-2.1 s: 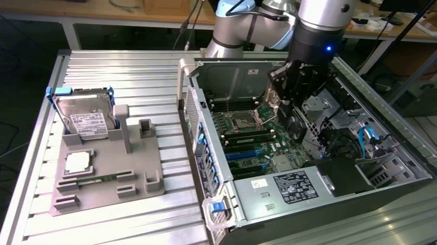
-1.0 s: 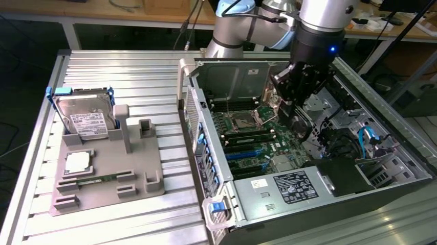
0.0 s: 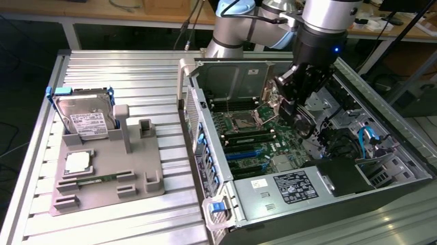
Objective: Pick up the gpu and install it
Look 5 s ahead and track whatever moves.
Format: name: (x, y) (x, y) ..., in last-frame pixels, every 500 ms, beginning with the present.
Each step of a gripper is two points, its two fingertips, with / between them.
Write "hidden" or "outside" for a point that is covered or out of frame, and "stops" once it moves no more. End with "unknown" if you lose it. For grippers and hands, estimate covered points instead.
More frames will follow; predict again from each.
graphics card: (290, 113) (290, 112) (289, 111) (288, 110) (287, 110) (286, 109) (284, 109) (283, 108) (282, 108) stops
gripper: (297, 107)/(291, 110) (297, 107)/(291, 109) (297, 106)/(292, 109) (296, 105)/(292, 109) (295, 105)/(291, 109) (294, 104)/(291, 109) (293, 104)/(291, 109) (292, 104)/(290, 109) (290, 103)/(290, 109) stops

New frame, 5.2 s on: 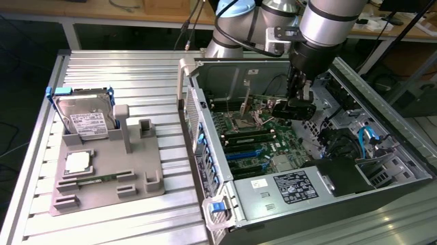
graphics card: (279, 108) (278, 108) (277, 108) (275, 109) (274, 109) (273, 109) (270, 111) (266, 114) (265, 117) (265, 120) (264, 124)
gripper: (287, 103)/(288, 108) (286, 103)/(287, 108) (285, 102)/(287, 108) (283, 102)/(286, 108) (282, 102)/(285, 108) (282, 102)/(285, 108) (278, 103)/(281, 109) (274, 105)/(277, 111) (275, 110)/(277, 116) (275, 113)/(277, 119) (275, 116)/(277, 122)

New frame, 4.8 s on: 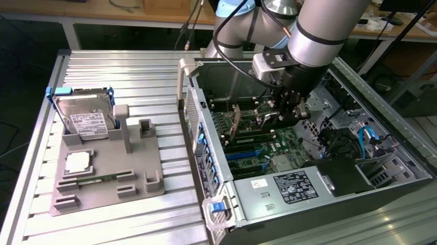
graphics card: (264, 122) (263, 126) (260, 130) (259, 132) (258, 133) (258, 135) (257, 137) (256, 139) (255, 140) stops
gripper: (275, 115)/(277, 121) (274, 119)/(277, 125) (270, 120)/(273, 127) (270, 124)/(272, 130) (270, 126)/(272, 133) (267, 127)/(270, 134) (265, 129)/(268, 136) (264, 132)/(267, 138) (264, 133)/(266, 140) (261, 134)/(264, 141) (260, 135)/(262, 142)

